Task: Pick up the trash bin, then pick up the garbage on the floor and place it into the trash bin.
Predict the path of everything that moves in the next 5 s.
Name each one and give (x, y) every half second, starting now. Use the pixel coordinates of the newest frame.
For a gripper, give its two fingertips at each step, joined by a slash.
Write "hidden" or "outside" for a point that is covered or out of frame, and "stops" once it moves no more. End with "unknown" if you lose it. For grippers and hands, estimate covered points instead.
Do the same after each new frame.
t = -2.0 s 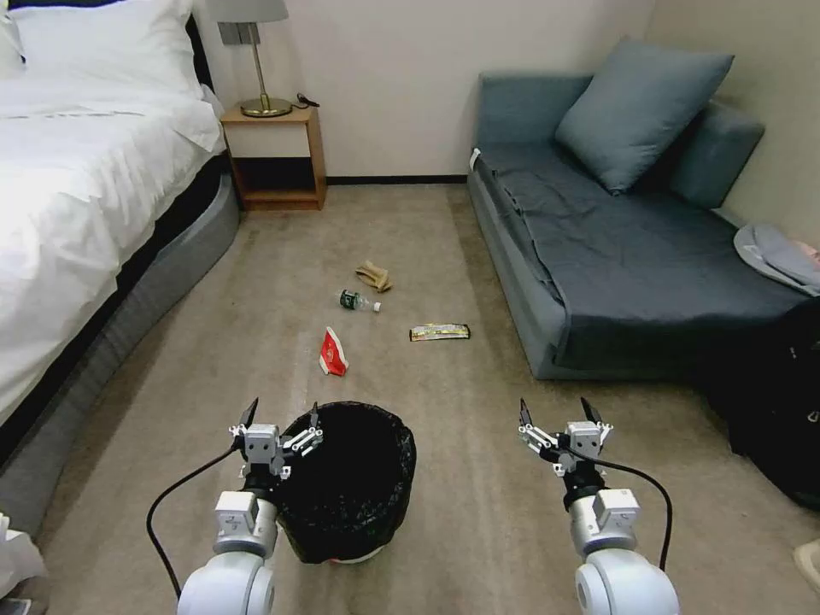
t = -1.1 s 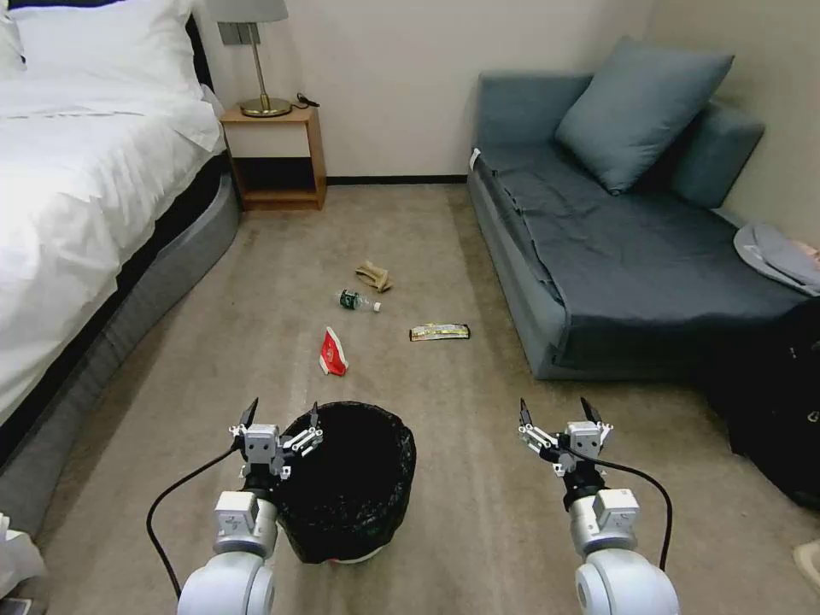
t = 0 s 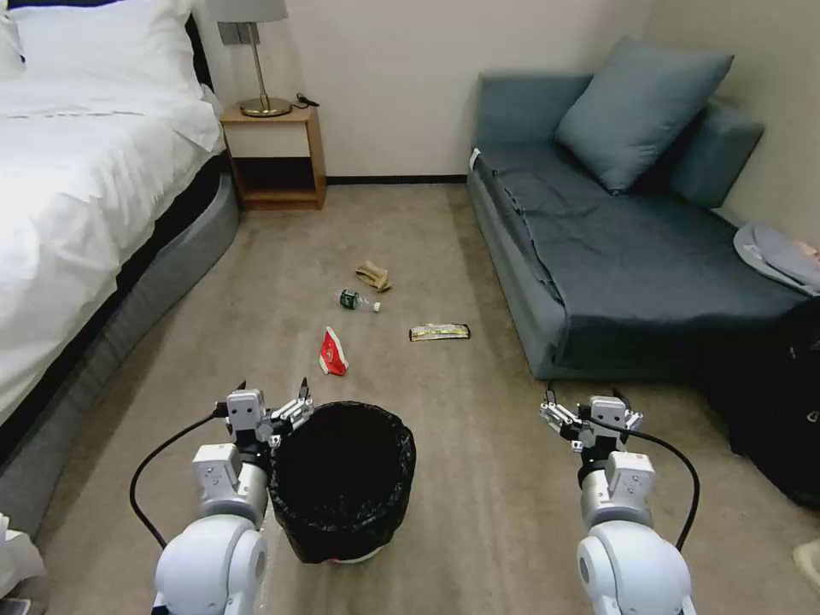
trash bin with black liner: (343, 480) (343, 480) (343, 480) (340, 480) (342, 480) (343, 480) (316, 470) (281, 457) (246, 443) (236, 440) (231, 437)
long yellow and black wrapper: (439, 332) (439, 332) (439, 332) (439, 332) (439, 332) (439, 332) (439, 332) (439, 332) (439, 332) (442, 346) (445, 367)
red and white paper bag: (333, 354) (333, 354) (333, 354) (333, 354) (333, 354) (333, 354) (333, 354) (333, 354) (333, 354) (330, 371) (327, 395)
clear plastic bottle with green label: (357, 301) (357, 301) (357, 301) (357, 301) (357, 301) (357, 301) (357, 301) (357, 301) (357, 301) (357, 314) (355, 331)
robot's left gripper: (244, 391)/(304, 385) (237, 452)/(294, 442) (247, 476)/(300, 465) (255, 477)/(302, 467) (275, 474)/(294, 469) (284, 474)/(287, 474) (253, 446)/(255, 445) (194, 425)/(197, 424) (177, 431)/(180, 430) (165, 429)/(168, 428) (161, 427)/(164, 427)
robot's right gripper: (614, 391)/(549, 384) (611, 392)/(547, 386) (611, 393)/(548, 387) (611, 392)/(548, 386) (613, 392)/(549, 386) (613, 392)/(550, 386) (609, 380)/(547, 372) (598, 380)/(538, 372) (575, 378)/(516, 374) (568, 381)/(510, 377) (561, 382)/(503, 379)

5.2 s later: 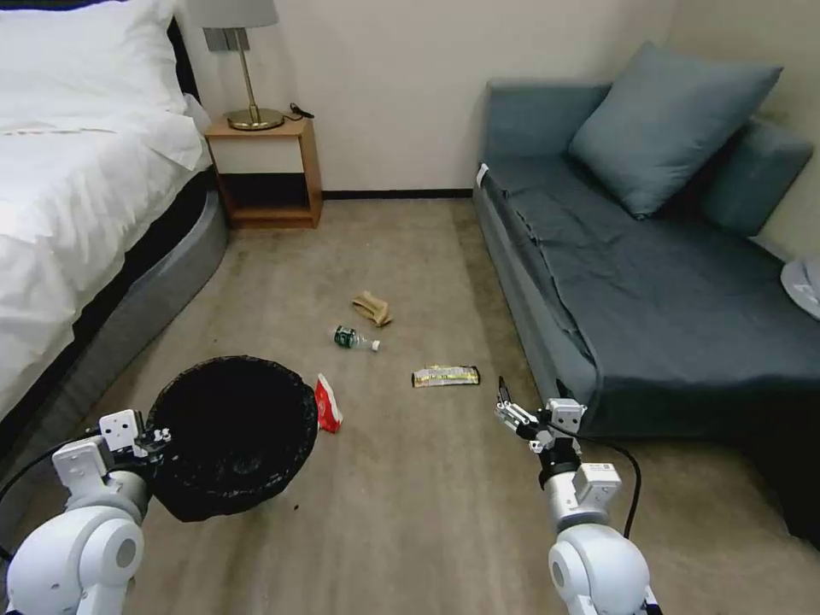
trash bin with black liner: (231, 437) (225, 432) (224, 429) (221, 430) (220, 431) (213, 438) (200, 446) (191, 448) stops
long yellow and black wrapper: (446, 377) (450, 409) (453, 435) (454, 439) (454, 447) (454, 451) (454, 451) (454, 451) (454, 450) (454, 447) (457, 443)
red and white paper bag: (325, 406) (319, 446) (314, 477) (313, 483) (311, 493) stops
clear plastic bottle with green label: (354, 340) (350, 367) (349, 388) (348, 392) (347, 399) stops
robot's left gripper: (161, 427)/(164, 426) (154, 422)/(158, 421) (153, 419)/(156, 419) (150, 420)/(152, 419) (147, 420)/(150, 420) (145, 425)/(148, 425) (129, 440)/(131, 439) (115, 443)/(118, 442) stops
robot's right gripper: (558, 382)/(501, 380) (553, 385)/(496, 384) (550, 383)/(493, 382) (545, 385)/(489, 385) (535, 383)/(480, 386) (490, 387)/(452, 416) (479, 406)/(462, 445) (464, 425)/(454, 465) (458, 426)/(447, 463) (456, 431)/(447, 461) (457, 441)/(452, 456)

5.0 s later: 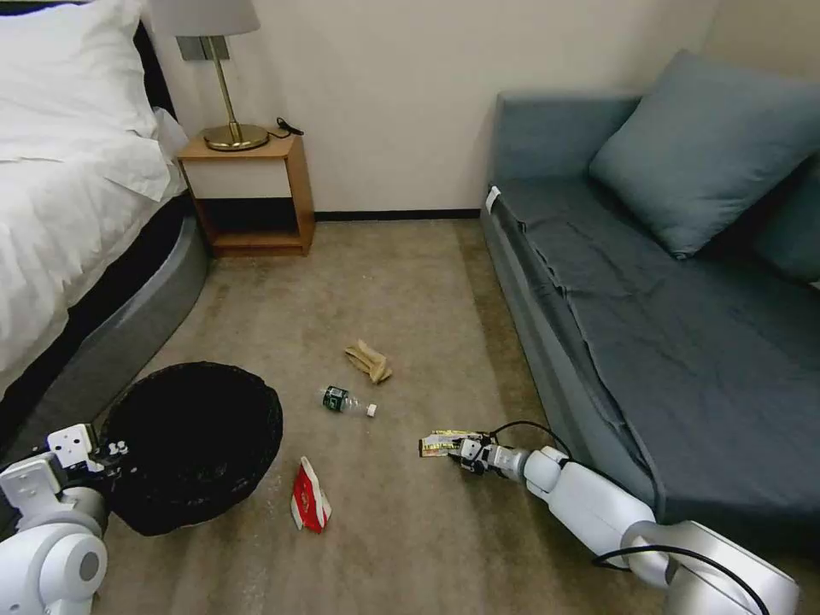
trash bin with black liner: (190, 447) (192, 446) (195, 446) (200, 445) (198, 445) (196, 445) (194, 445) (193, 445) (197, 444) (200, 442) (204, 440)
long yellow and black wrapper: (457, 443) (458, 442) (459, 441) (459, 441) (459, 441) (459, 441) (458, 439) (457, 438) (458, 438) (464, 433) (477, 414)
robot's right gripper: (457, 441)/(452, 456) (456, 450)/(456, 450) (463, 432)/(462, 433) (469, 431)/(465, 443) (473, 425)/(464, 457) (478, 420)/(467, 457) (474, 433)/(467, 455) (475, 445)/(471, 457) (474, 454)/(473, 454) (478, 444)/(478, 445) (492, 425)/(492, 425)

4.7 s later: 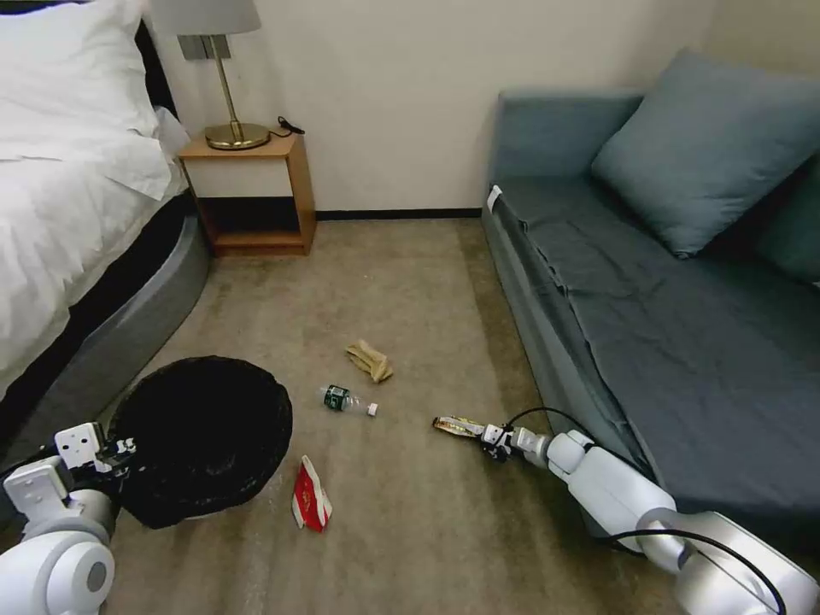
trash bin with black liner: (200, 441) (208, 439) (219, 437) (231, 434) (236, 429) (230, 429) (208, 427) (188, 426) (184, 430) (177, 433) (172, 433)
long yellow and black wrapper: (466, 429) (484, 404) (371, 380) (258, 357) (210, 382) (223, 418) (214, 437) (196, 436) (191, 439) (185, 442) (180, 442)
robot's left gripper: (124, 435)/(127, 434) (133, 433)/(136, 432) (160, 426)/(163, 425) (166, 423)/(169, 423) (165, 420)/(168, 419) (165, 418)/(168, 417) (136, 420)/(139, 419) (110, 419)/(113, 418) (107, 424)/(110, 423) (98, 428)/(101, 427) (93, 429)/(96, 428)
robot's right gripper: (478, 437)/(478, 437) (501, 407)/(501, 407) (452, 328)/(452, 328) (294, 355)/(294, 355) (241, 405)/(241, 405) (261, 391)/(247, 411) (371, 263)/(331, 298) (430, 409)/(388, 433) (375, 478)/(330, 502) (351, 488)/(309, 513) (357, 488)/(320, 512)

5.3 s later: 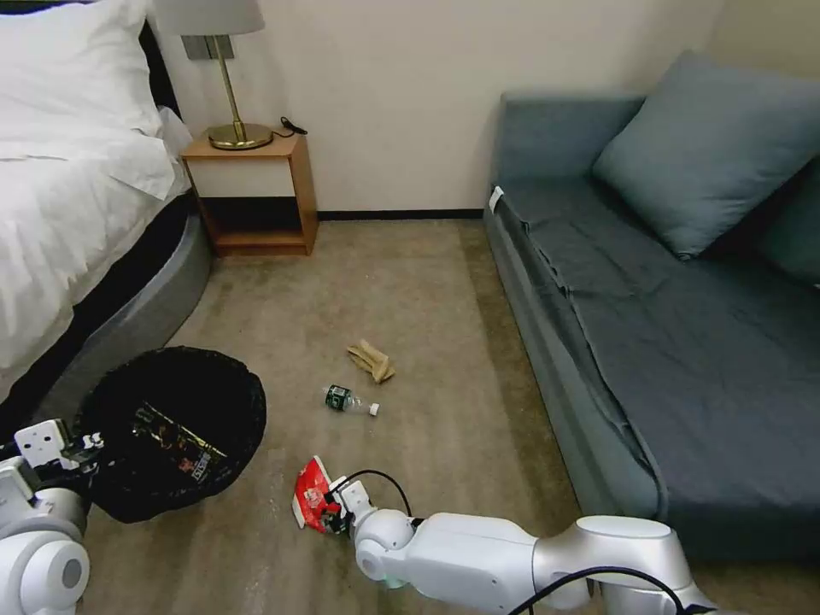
trash bin with black liner: (170, 433) (176, 432) (181, 432) (182, 432) (179, 434) (174, 434) (175, 434) (179, 434) (211, 429) (214, 428) (201, 429)
long yellow and black wrapper: (178, 442) (184, 439) (189, 439) (189, 440) (186, 442) (181, 442) (180, 443) (182, 445) (220, 441) (223, 441) (210, 441)
red and white paper bag: (316, 496) (315, 494) (313, 495) (313, 495) (313, 494) (328, 465) (307, 408) (256, 346) (195, 407) (232, 460) (220, 460)
robot's left gripper: (90, 429)/(93, 428) (94, 427)/(97, 426) (102, 426)/(105, 425) (103, 428)/(106, 427) (98, 429)/(101, 428) (97, 429)/(100, 428) (89, 429)/(92, 428) (101, 428)/(104, 427) (135, 421)/(138, 420) (140, 419)/(143, 418) (97, 423)/(100, 422)
robot's right gripper: (352, 493)/(324, 511) (343, 495)/(329, 505) (344, 495)/(311, 518) (339, 508)/(311, 527) (329, 510)/(322, 515) (326, 509)/(326, 509) (416, 393)/(415, 394) (281, 379)/(281, 379) (215, 440)/(215, 440) (230, 437)/(206, 453) (308, 325)/(254, 349)

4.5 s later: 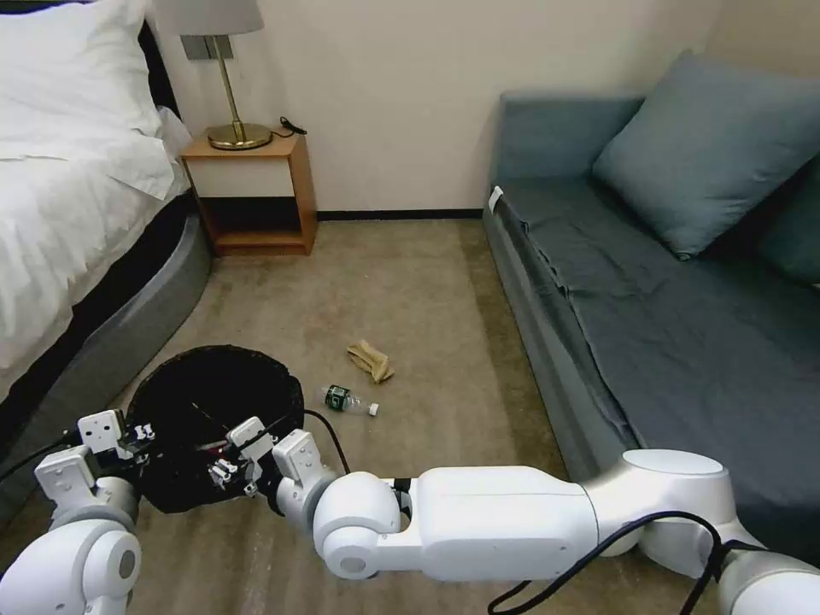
trash bin with black liner: (214, 428) (201, 429) (188, 430) (176, 430) (173, 428) (166, 428) (160, 430) (148, 434) stops
long yellow and black wrapper: (223, 441) (210, 441) (196, 442) (183, 442) (181, 439) (174, 439) (168, 439) (157, 443) stops
red and white paper bag: (232, 460) (220, 460) (208, 460) (196, 460) (195, 457) (188, 456) (183, 457) (173, 461) stops
clear plastic bottle with green label: (348, 401) (348, 401) (348, 401) (348, 401) (341, 438) (337, 466) (334, 483) stops
robot's left gripper: (140, 419)/(143, 418) (97, 423)/(100, 422) (92, 429)/(95, 428) (95, 426)/(98, 425) (93, 424)/(96, 423) (87, 425)/(90, 423) (77, 425)/(80, 424) (62, 432)/(65, 430) stops
robot's right gripper: (230, 437)/(206, 453) (308, 325)/(254, 349) (405, 336)/(352, 367) (427, 348)/(376, 377) (425, 358)/(375, 387) (416, 358)/(367, 388) (384, 371)/(344, 409) (337, 465)/(321, 517) (339, 474)/(325, 522) (354, 467)/(340, 511) (358, 472)/(345, 511)

